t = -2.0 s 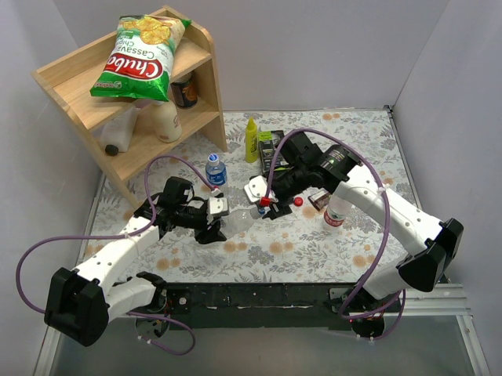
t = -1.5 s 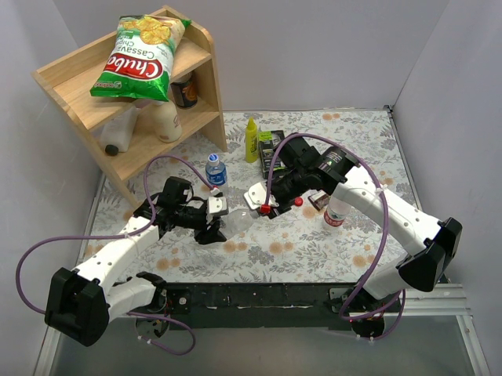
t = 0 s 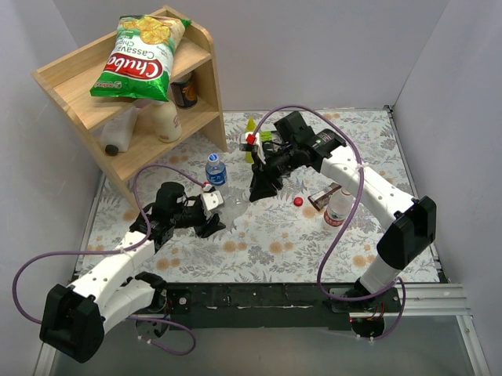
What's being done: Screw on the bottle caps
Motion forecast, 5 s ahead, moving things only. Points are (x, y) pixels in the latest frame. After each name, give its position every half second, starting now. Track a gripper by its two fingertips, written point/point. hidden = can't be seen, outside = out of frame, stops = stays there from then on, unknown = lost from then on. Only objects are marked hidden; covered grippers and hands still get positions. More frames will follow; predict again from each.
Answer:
clear unlabelled plastic bottle: (230, 209) (230, 208) (230, 208) (230, 203) (236, 221) (237, 226) (237, 226) (237, 226) (230, 211) (227, 203) (238, 219)
blue and white bottle cap: (251, 197) (251, 195) (250, 194) (250, 190) (258, 208) (260, 215) (260, 215) (260, 215) (250, 197) (244, 189) (260, 206)
robot's left gripper: (222, 214)/(226, 225) (221, 213)/(226, 223) (220, 211)/(225, 221) (222, 205)/(227, 215) (229, 227)/(231, 237) (230, 230)/(230, 241) (230, 230)/(230, 241) (230, 230)/(231, 241) (221, 216)/(226, 226) (215, 205)/(222, 214) (227, 224)/(228, 235)
robot's right gripper: (249, 199)/(249, 192) (247, 196)/(248, 190) (247, 196)/(249, 190) (247, 209)/(253, 193) (272, 213)/(268, 187) (266, 226)/(255, 207) (266, 222)/(257, 205) (260, 219)/(256, 211) (246, 198)/(247, 192) (241, 189)/(250, 176) (266, 217)/(259, 194)

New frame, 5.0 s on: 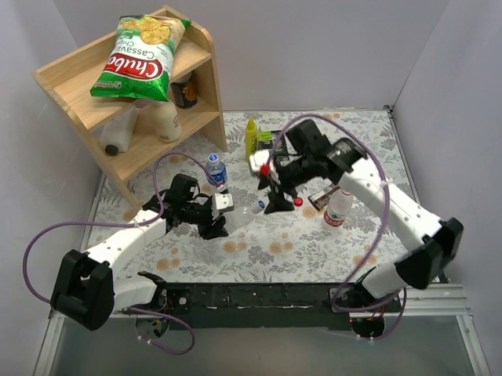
clear unlabelled plastic bottle: (238, 219) (238, 224) (237, 225) (235, 220) (227, 202) (233, 213) (237, 222) (237, 222) (232, 214) (226, 204) (233, 210)
blue and white bottle cap: (260, 205) (261, 214) (261, 215) (256, 207) (245, 186) (256, 200) (260, 211) (260, 211) (253, 201) (245, 188) (255, 195)
robot's left gripper: (226, 223)/(228, 234) (228, 233)/(228, 244) (229, 232)/(229, 243) (223, 224)/(226, 235) (216, 211)/(222, 220) (224, 221)/(226, 232) (227, 227)/(228, 238) (228, 227)/(229, 238) (226, 224)/(228, 234) (214, 211)/(221, 220) (222, 216)/(225, 227)
robot's right gripper: (265, 211)/(259, 189) (268, 222)/(259, 201) (264, 222)/(257, 209) (254, 209)/(252, 202) (243, 189)/(247, 184) (264, 208)/(257, 189) (266, 220)/(257, 204) (263, 216)/(256, 202) (259, 211)/(255, 202) (243, 189)/(244, 186) (259, 188)/(257, 168)

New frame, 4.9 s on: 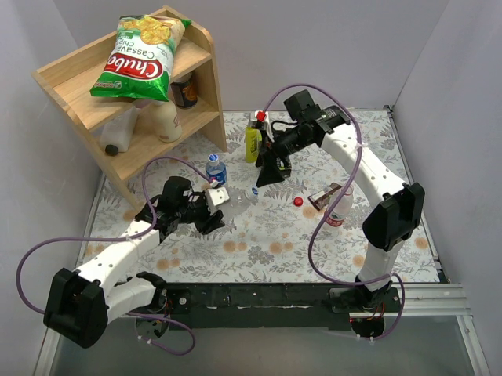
clear unlabelled plastic bottle: (232, 207) (236, 222) (236, 223) (236, 223) (232, 219) (230, 213) (228, 206) (233, 203) (239, 199) (244, 196) (245, 196)
blue and white bottle cap: (254, 191) (260, 211) (259, 211) (258, 211) (251, 205) (247, 194) (240, 184) (242, 180) (244, 177) (245, 173) (246, 173)
robot's left gripper: (220, 213)/(225, 224) (226, 226)/(227, 237) (228, 227)/(228, 238) (227, 227)/(228, 238) (224, 224)/(227, 234) (224, 219)/(229, 229) (228, 218)/(232, 227) (215, 205)/(230, 227) (200, 211)/(216, 233) stops
robot's right gripper: (256, 185)/(255, 167) (269, 225)/(256, 205) (263, 215)/(255, 201) (259, 216)/(253, 206) (251, 210)/(249, 202) (245, 196)/(245, 190) (237, 188)/(238, 182) (235, 184)/(236, 176) (245, 182)/(246, 174) stops

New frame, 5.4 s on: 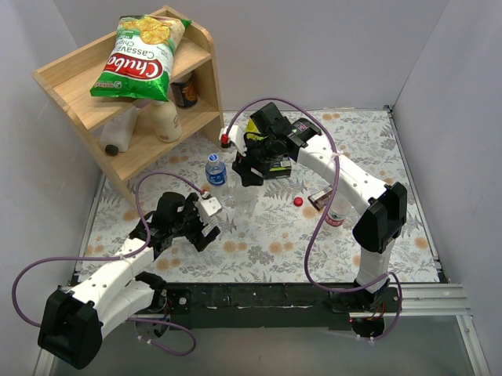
clear bottle with red label: (337, 209) (337, 209) (337, 209) (336, 212) (324, 216) (309, 218) (310, 214) (302, 190) (268, 133) (254, 121) (248, 119)
robot's left gripper: (201, 214)/(215, 237) (201, 208)/(217, 229) (204, 205)/(219, 226) (217, 195)/(228, 219) (278, 209)/(279, 238) (300, 213)/(303, 241) (304, 217)/(307, 235) (296, 211)/(297, 218) (262, 137)/(265, 145) (241, 128)/(246, 136) (240, 134)/(245, 141)
robot's right gripper: (244, 184)/(247, 166) (311, 163)/(327, 144) (336, 189)/(351, 177) (340, 193)/(347, 186) (332, 194)/(337, 187) (323, 199)/(327, 192) (321, 192)/(325, 186) (319, 166)/(332, 150) (310, 167)/(315, 150) (304, 203)/(302, 187) (299, 203)/(297, 190)

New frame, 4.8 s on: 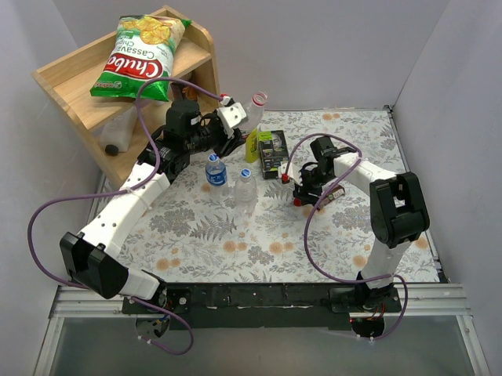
clear bottle with red label: (249, 119) (246, 119) (246, 121) (235, 144) (217, 181) (220, 233) (221, 235) (221, 236) (221, 236) (220, 232) (219, 227)
red bottle cap: (298, 201) (297, 201) (297, 201) (297, 187) (293, 168) (258, 198) (242, 218) (235, 224) hidden (229, 219) (228, 213)
robot's left gripper: (242, 132)/(246, 140) (238, 134)/(242, 141) (237, 135)/(241, 142) (235, 139)/(239, 147) (220, 186)/(224, 194) (222, 239)/(223, 247) (226, 238)/(227, 247) (227, 238)/(228, 246) (227, 237)/(228, 245) (225, 233)/(227, 241) (220, 229)/(223, 236)
robot's right gripper: (301, 204)/(300, 189) (300, 204)/(298, 192) (299, 206)/(297, 196) (299, 207)/(297, 199) (297, 165)/(298, 156) (260, 203)/(256, 192) (242, 222)/(236, 212) (239, 223)/(233, 213) (239, 226)/(231, 217) (235, 220)/(229, 210) (229, 215)/(229, 205)

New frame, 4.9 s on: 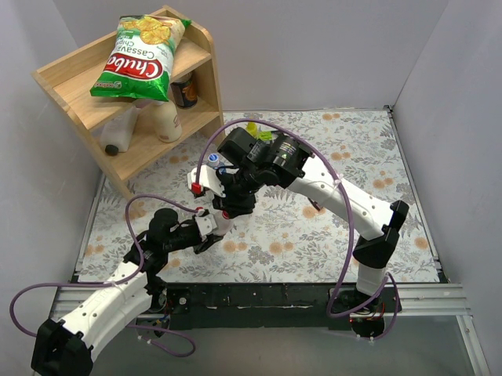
clear bottle with red label: (219, 227) (220, 226) (220, 227) (220, 226) (220, 226) (223, 227) (227, 232) (229, 230) (229, 230) (224, 222) (217, 213)
red bottle cap: (227, 214) (230, 211) (231, 214) (231, 213) hidden (238, 212) (244, 223) hidden hidden (235, 207) (228, 200)
robot's left gripper: (221, 229)/(224, 236) (217, 232)/(221, 239) (217, 233)/(220, 240) (218, 232)/(221, 239) (218, 231)/(221, 238) (222, 229)/(225, 237) (228, 236)/(229, 244) (230, 235)/(231, 243) (230, 235)/(230, 243) (229, 233)/(229, 241) (219, 216)/(223, 223)
robot's right gripper: (229, 216)/(227, 206) (232, 210)/(233, 200) (233, 214)/(234, 204) (233, 215)/(234, 205) (233, 217)/(233, 204) (225, 224)/(222, 197) (253, 217)/(243, 197) (255, 223)/(241, 208) (256, 226)/(244, 216) (250, 223)/(243, 214) (231, 205)/(230, 195)

